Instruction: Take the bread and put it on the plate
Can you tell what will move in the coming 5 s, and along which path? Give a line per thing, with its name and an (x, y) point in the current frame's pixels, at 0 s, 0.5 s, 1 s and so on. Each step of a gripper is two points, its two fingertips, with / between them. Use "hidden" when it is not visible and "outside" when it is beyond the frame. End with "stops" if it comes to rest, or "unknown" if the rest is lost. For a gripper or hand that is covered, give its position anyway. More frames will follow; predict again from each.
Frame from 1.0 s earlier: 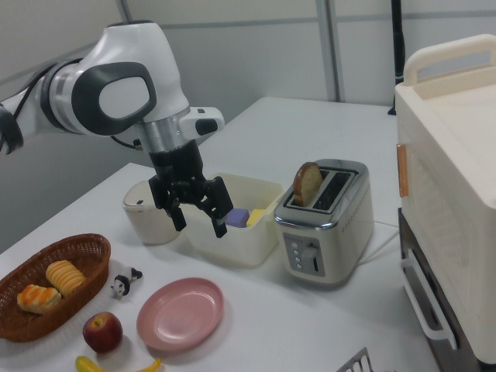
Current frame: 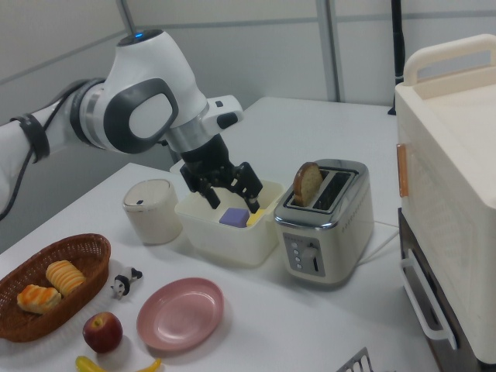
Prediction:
slice of toast: (309, 197) (309, 197) (309, 197) (310, 194) (312, 181) (308, 167) (290, 150) (257, 176) (217, 221) (178, 265) (173, 287)
gripper: (256, 210)/(220, 206) (284, 192)/(251, 189) (302, 197)/(272, 189) (311, 196)/(289, 190) (309, 187)/(306, 187) (300, 146)/(296, 146) (280, 122)/(277, 121) (245, 168)/(242, 167) (198, 211)/(195, 210) (176, 247)/(172, 246) (166, 269)/(151, 268)

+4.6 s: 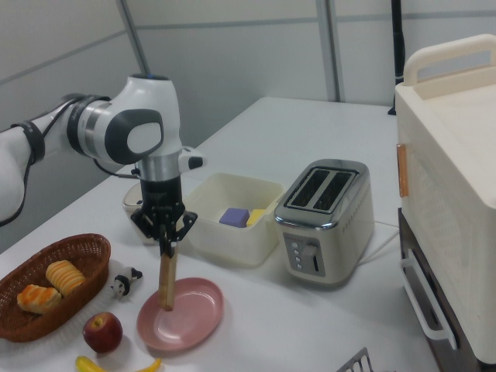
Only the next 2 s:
slice of toast: (167, 277) (174, 290) (181, 303) (187, 314) (187, 314)
gripper: (171, 256)/(166, 256) (175, 273)/(150, 271) (214, 280)/(174, 283) (250, 254)/(215, 256) (242, 223)/(211, 213)

